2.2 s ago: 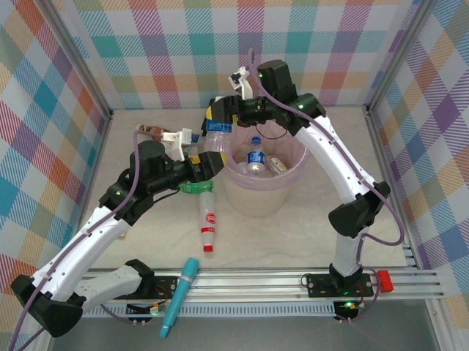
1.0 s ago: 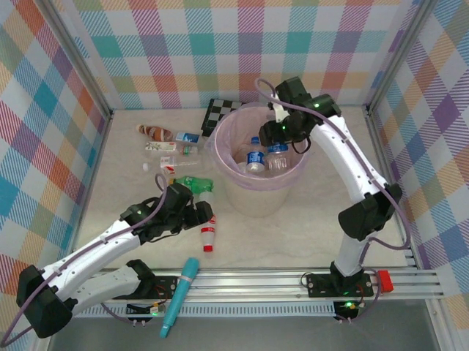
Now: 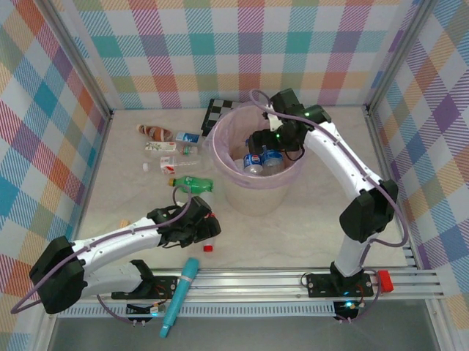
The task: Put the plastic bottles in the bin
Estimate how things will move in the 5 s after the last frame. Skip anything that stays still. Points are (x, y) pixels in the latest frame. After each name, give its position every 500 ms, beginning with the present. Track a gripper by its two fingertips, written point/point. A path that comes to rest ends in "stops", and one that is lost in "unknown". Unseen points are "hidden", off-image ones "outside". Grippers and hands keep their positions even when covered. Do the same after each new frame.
white bottle with red cap: (207, 221) (207, 221) (206, 219) (201, 204) (183, 159) (218, 139) (235, 135) (245, 126) (256, 113) (256, 121) (244, 141)
green bottle with yellow cap: (193, 184) (193, 184) (193, 183) (193, 180) (193, 181) (192, 186) (192, 191) stops
Pepsi bottle with blue cap: (253, 159) (256, 161) (259, 166) stops
robot's left gripper: (195, 237)/(215, 230) (197, 239)/(217, 233) (200, 238)/(212, 235) (201, 228)/(210, 226) (183, 192)/(193, 189) (219, 161)/(228, 162) (235, 159)/(243, 160) (230, 154)/(246, 157) (180, 162)/(201, 158) (171, 192)/(191, 181) (176, 200)/(196, 188)
robot's right gripper: (254, 149)/(279, 147) (260, 129)/(286, 126) (263, 126)/(288, 125) (263, 126)/(288, 125) (255, 116)/(276, 114) (234, 105)/(251, 108) (228, 105)/(241, 109) (231, 104)/(239, 107) (261, 76)/(269, 79) (256, 93)/(264, 95) (242, 119)/(251, 120)

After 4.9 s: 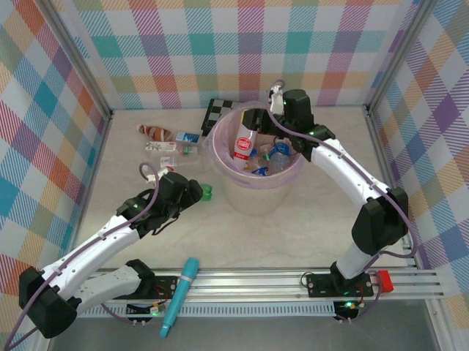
white bottle with red cap: (245, 140) (243, 148) (243, 149) (243, 151) (242, 152) (241, 152) (241, 152) (241, 152) (241, 152) (241, 152) (245, 151)
green bottle with yellow cap: (192, 192) (192, 192) (192, 192) (192, 192) (192, 192) (192, 192) (192, 192) (189, 188) (179, 170) (182, 137) (200, 136)
robot's left gripper: (175, 200)/(195, 188) (179, 202)/(199, 190) (181, 202)/(200, 189) (185, 202)/(204, 189) (188, 204)/(205, 190) (194, 205)/(209, 186) (198, 203)/(207, 183) (200, 199)/(206, 187) (188, 183)/(196, 172) (189, 157)/(202, 152) (221, 156)/(231, 157)
robot's right gripper: (243, 118)/(251, 119) (241, 129)/(254, 132) (248, 121)/(266, 124) (240, 115)/(249, 116) (243, 134)/(251, 135) (251, 122)/(270, 123) (256, 135)/(276, 135) (263, 141)/(282, 141) (267, 140)/(288, 140) (253, 117)/(273, 114) (220, 116)/(234, 116)

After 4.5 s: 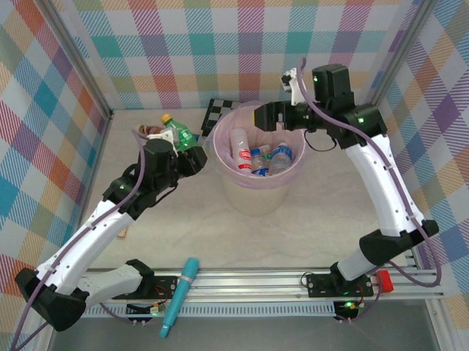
green bottle with yellow cap: (182, 137) (200, 136) (218, 136) (221, 134) (238, 110) (261, 122) (269, 139) (267, 148) stops
Pepsi bottle with blue cap: (260, 166) (264, 165) (267, 165) stops
robot's left gripper: (189, 157)/(202, 152) (221, 156)/(231, 157) (224, 155)/(234, 157) (224, 153)/(234, 154) (208, 145)/(228, 149) (169, 172)/(193, 161) (165, 185)/(188, 170) (167, 188)/(189, 173) (168, 191)/(190, 176) (165, 190)/(183, 171) (151, 182)/(159, 158)
robot's right gripper: (253, 118)/(274, 114) (220, 116)/(235, 116) (211, 125)/(222, 127) (211, 124)/(219, 126) (223, 100)/(231, 102) (255, 106)/(268, 104) (254, 132)/(267, 130) (252, 137)/(265, 135) (252, 140)/(273, 136) (258, 136)/(281, 131) (263, 142)/(286, 137)

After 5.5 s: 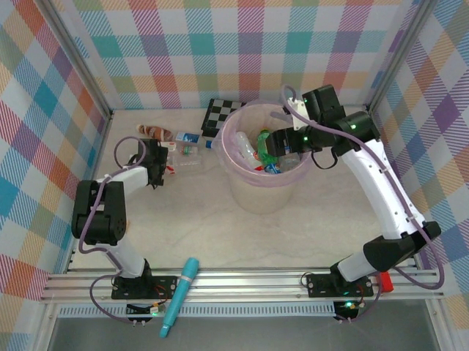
green bottle with yellow cap: (267, 148) (267, 148) (267, 148) (267, 148) (267, 148) (267, 148) (269, 148) (271, 148) (272, 146) (272, 147) (277, 135)
clear bottle with red label and white cap: (174, 165) (174, 163) (166, 150) (193, 130) (220, 109) (253, 123) (261, 134) (263, 142) (259, 149) (258, 152) (259, 153)
robot's left gripper: (159, 175)/(162, 154) (162, 174)/(162, 159) (144, 157)/(147, 142) (139, 119)/(145, 104) (193, 87)/(204, 79) (244, 108)/(258, 105) (257, 124)/(273, 124) (254, 124)/(276, 126) (230, 122)/(252, 127) (251, 126)/(267, 129) (254, 138)/(265, 141)
robot's right gripper: (271, 146)/(294, 140) (274, 147)/(299, 142) (280, 143)/(304, 138) (289, 130)/(312, 130) (307, 135)/(323, 140) (306, 136)/(320, 142) (303, 136)/(320, 143) (304, 131)/(322, 138) (306, 127)/(324, 133) (306, 126)/(324, 133) (305, 130)/(322, 137)

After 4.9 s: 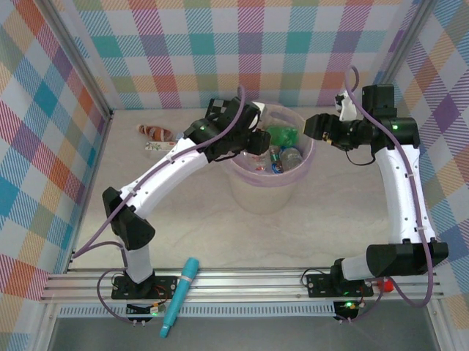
clear bottle with floral label and green band: (171, 148) (171, 148) (171, 148) (171, 148) (171, 148) (167, 143) (163, 139) (169, 136) (209, 134) (249, 132) (281, 131)
robot's left gripper: (255, 139)/(266, 142) (250, 133)/(266, 136) (183, 117)/(203, 113) (162, 152)/(175, 131) (168, 158)/(174, 135) (171, 164)/(176, 143) (170, 162)/(174, 147) (157, 140)/(165, 125) (202, 102)/(213, 92) (263, 131)/(277, 126) (270, 135)/(293, 129)
robot's right gripper: (305, 130)/(323, 137) (305, 130)/(322, 137) (304, 130)/(322, 137) (306, 132)/(323, 139) (309, 137)/(328, 143) (311, 142)/(331, 147) (312, 142)/(332, 147) (307, 137)/(326, 143) (304, 133)/(321, 140) (304, 132)/(320, 140) (301, 131)/(318, 138)

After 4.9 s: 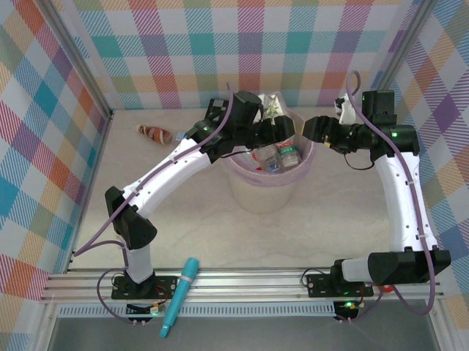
small clear bottle with blue cap: (192, 139) hidden (192, 139) (192, 139) (192, 139) (192, 139) (192, 139) (192, 139) (191, 140) (189, 127) (188, 117)
robot's left gripper: (272, 137)/(292, 130) (250, 128)/(273, 122) (187, 137)/(206, 126) (178, 148)/(196, 135) (172, 151)/(190, 132) (173, 159)/(185, 137) (183, 156)/(192, 134) (188, 151)/(196, 131) (190, 150)/(195, 136) (193, 145)/(199, 132) (163, 106)/(170, 92)
robot's right gripper: (302, 132)/(319, 139) (287, 121)/(302, 125) (272, 124)/(284, 126) (270, 126)/(283, 126) (272, 119)/(289, 119) (286, 132)/(305, 133) (298, 142)/(322, 144) (304, 148)/(328, 151) (304, 147)/(328, 151) (302, 142)/(325, 146) (301, 135)/(324, 139)

